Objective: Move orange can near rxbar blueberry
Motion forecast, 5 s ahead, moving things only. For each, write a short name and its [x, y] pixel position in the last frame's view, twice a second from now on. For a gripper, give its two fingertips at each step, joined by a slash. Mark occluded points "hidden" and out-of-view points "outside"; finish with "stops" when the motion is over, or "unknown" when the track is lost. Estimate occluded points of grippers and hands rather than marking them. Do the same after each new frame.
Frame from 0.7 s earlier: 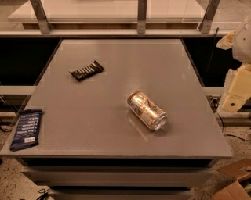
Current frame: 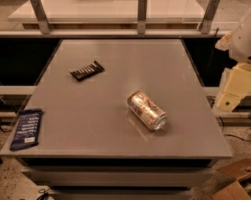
orange can: [147, 111] [147, 111] [147, 111] [147, 111] [146, 112] [142, 113] [131, 109] [116, 104] [109, 102] [104, 101] [86, 101]
robot gripper: [219, 115]/[216, 46] [189, 113]/[197, 53] [163, 117]/[178, 65] [138, 124]/[158, 79] [131, 124]/[149, 94] [129, 121]/[143, 102] [119, 117]/[130, 99] [107, 113]/[114, 96] [101, 112]/[107, 94] [97, 112]/[101, 93] [79, 113]/[80, 94]

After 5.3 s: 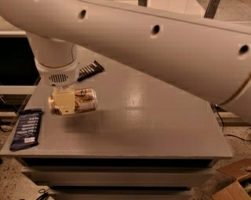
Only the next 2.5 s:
orange can: [73, 102] [64, 107] [55, 112] [55, 111] [55, 110] [55, 109]
robot gripper: [67, 114]/[65, 95] [58, 120]/[55, 101] [49, 125]/[45, 106] [49, 130]/[43, 100] [49, 135]/[42, 95] [49, 138]/[41, 91]

